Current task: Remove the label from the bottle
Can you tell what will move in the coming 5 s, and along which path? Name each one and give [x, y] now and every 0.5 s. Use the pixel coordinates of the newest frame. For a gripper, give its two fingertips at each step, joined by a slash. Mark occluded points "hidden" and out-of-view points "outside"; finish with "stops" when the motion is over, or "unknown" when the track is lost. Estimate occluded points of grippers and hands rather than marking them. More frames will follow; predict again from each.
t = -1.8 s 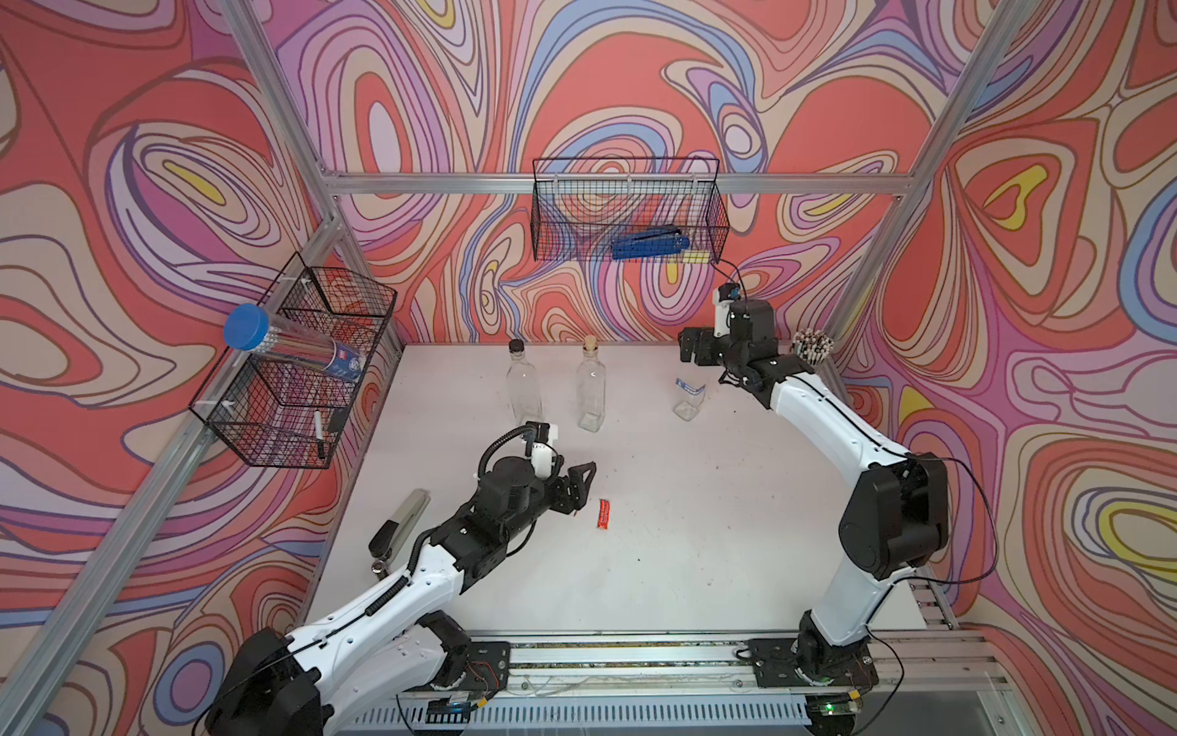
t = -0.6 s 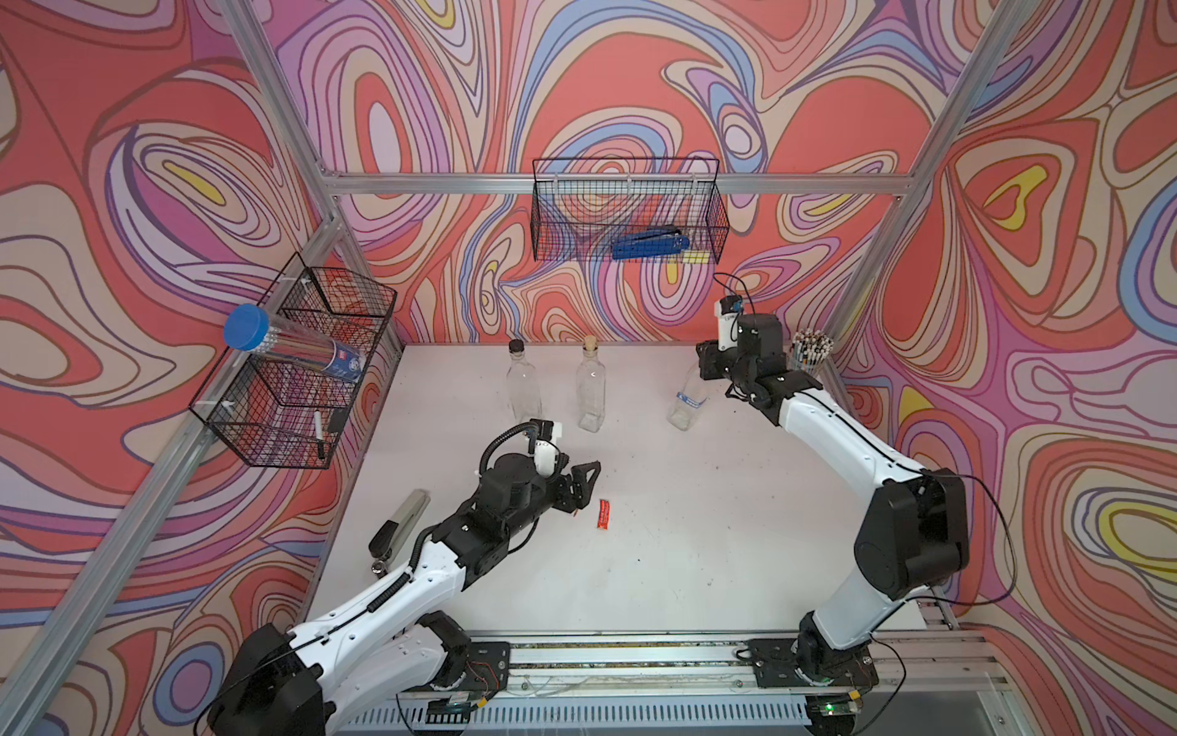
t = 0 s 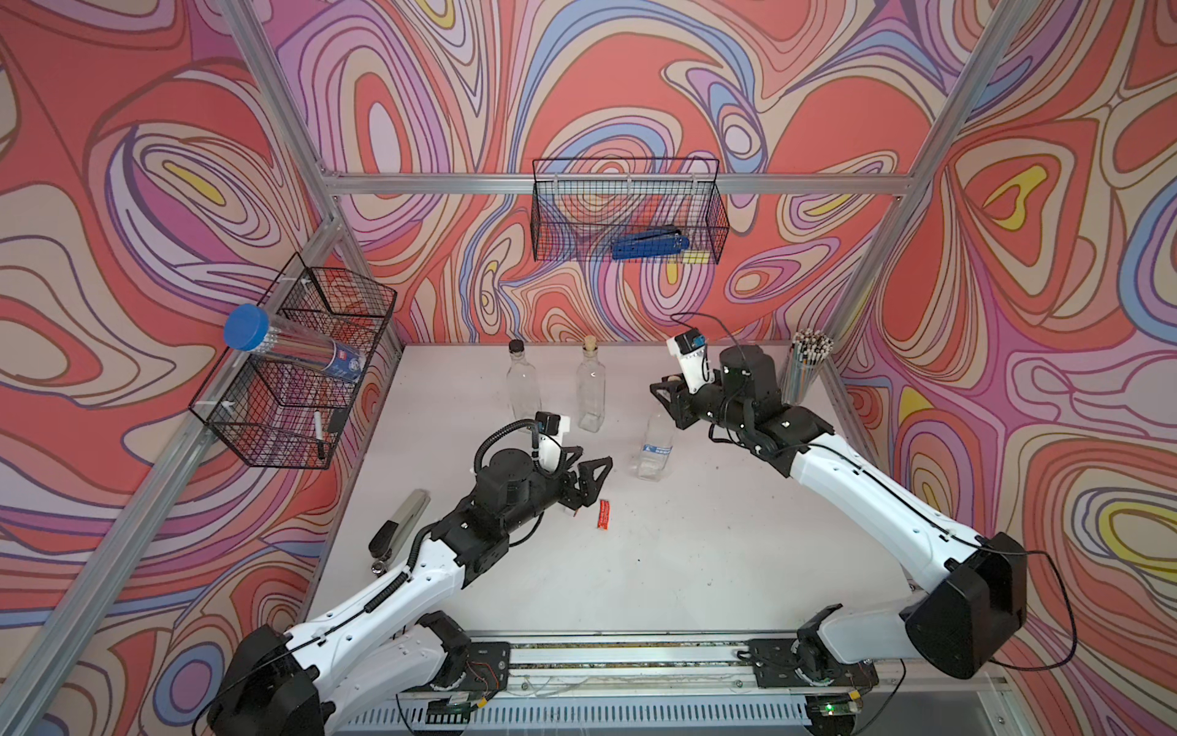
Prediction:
clear glass bottle with cork: [657, 447] [644, 466] [644, 467] [642, 467] [642, 467] [642, 467] [642, 465] [643, 465] [638, 471] [629, 478] [634, 482]
small blue and white label: [655, 449] [644, 473] stops
robot's left gripper: [582, 450]/[612, 461] [596, 450]/[623, 465] [603, 444]/[630, 461] [604, 444]/[632, 462] [613, 425]/[643, 447] [629, 416]/[658, 439] [646, 407]/[668, 427] [654, 410]/[664, 419] [638, 406]/[651, 413] [622, 407]/[636, 411] [623, 410]/[637, 413]
robot's right gripper: [653, 387]/[663, 381] [631, 419]/[639, 410] [630, 426]/[639, 416] [625, 428]/[643, 410] [640, 411]/[677, 387] [668, 400]/[709, 384] [665, 410]/[706, 394] [664, 416]/[705, 401] [657, 423]/[698, 410] [653, 445]/[693, 435] [658, 470]/[685, 463]

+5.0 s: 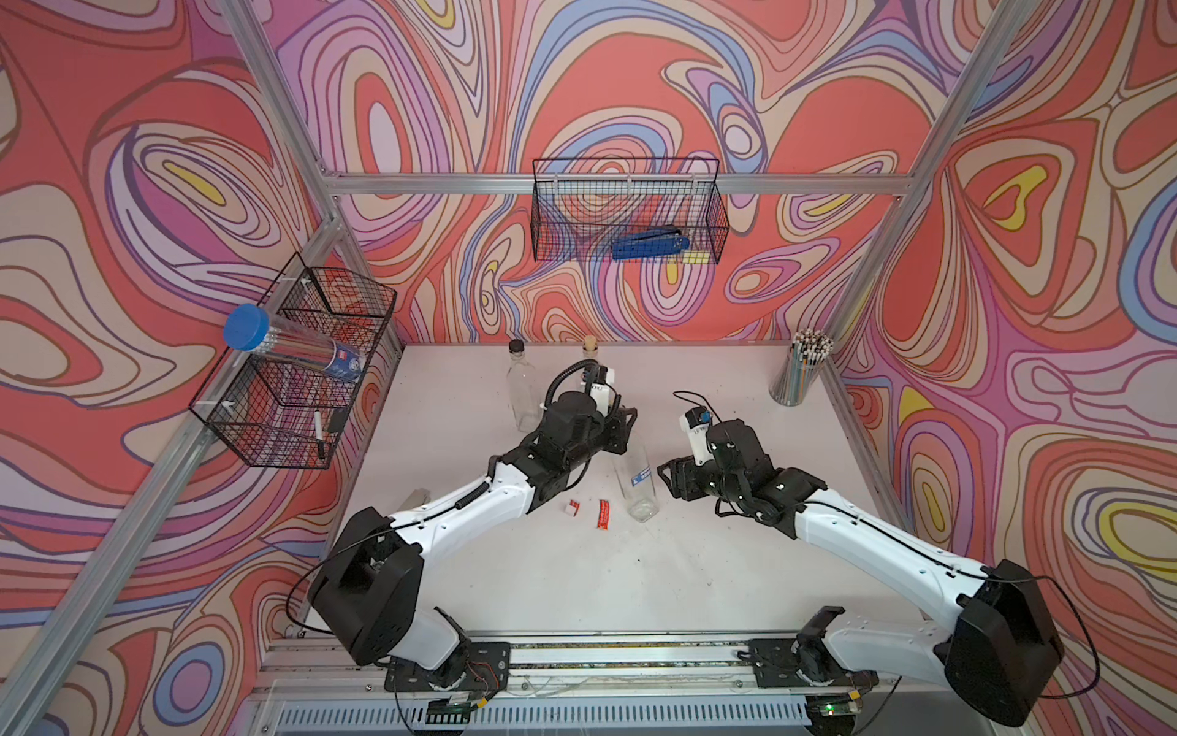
robot's right gripper: [658, 470]/[684, 464] [646, 485]/[667, 477] [634, 486]/[650, 477] [633, 481]/[648, 474] [633, 482]/[644, 477] [637, 480]/[641, 478] [639, 479]/[640, 478] [640, 477]/[641, 477] [641, 478]/[642, 477] [647, 477]/[649, 476] [651, 474]/[652, 473]

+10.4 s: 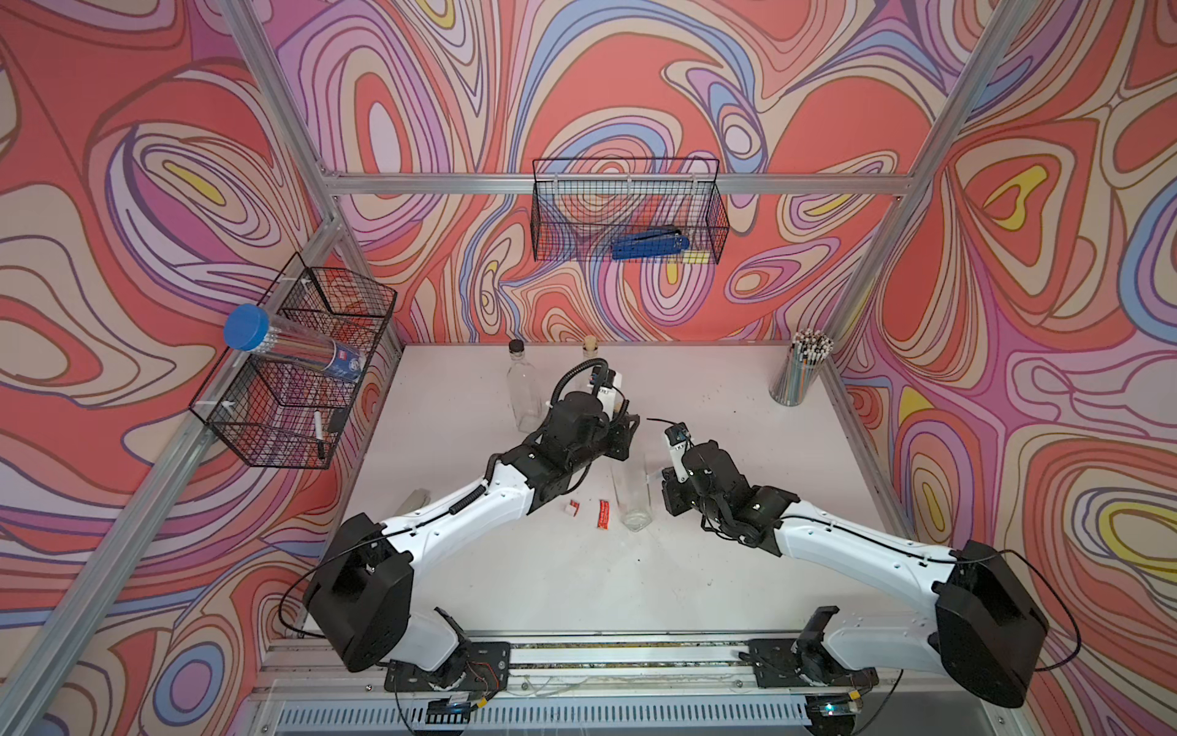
robot's left gripper: [624, 416]/[638, 419] [624, 416]/[637, 420] [622, 417]/[636, 421] [621, 417]/[634, 422] [622, 418]/[636, 423] [624, 418]/[636, 424] [622, 417]/[635, 424] [628, 425]/[640, 434] [632, 432]/[642, 443] [635, 423]/[646, 434] [634, 418]/[646, 427]
robot's right gripper: [664, 473]/[665, 473] [664, 474]/[665, 473] [663, 476]/[664, 475] [663, 477]/[664, 476] [662, 478]/[663, 478] [657, 485]/[660, 484] [648, 493]/[668, 481] [645, 480]/[663, 474] [646, 470]/[658, 469] [647, 479]/[659, 476] [644, 490]/[658, 485]

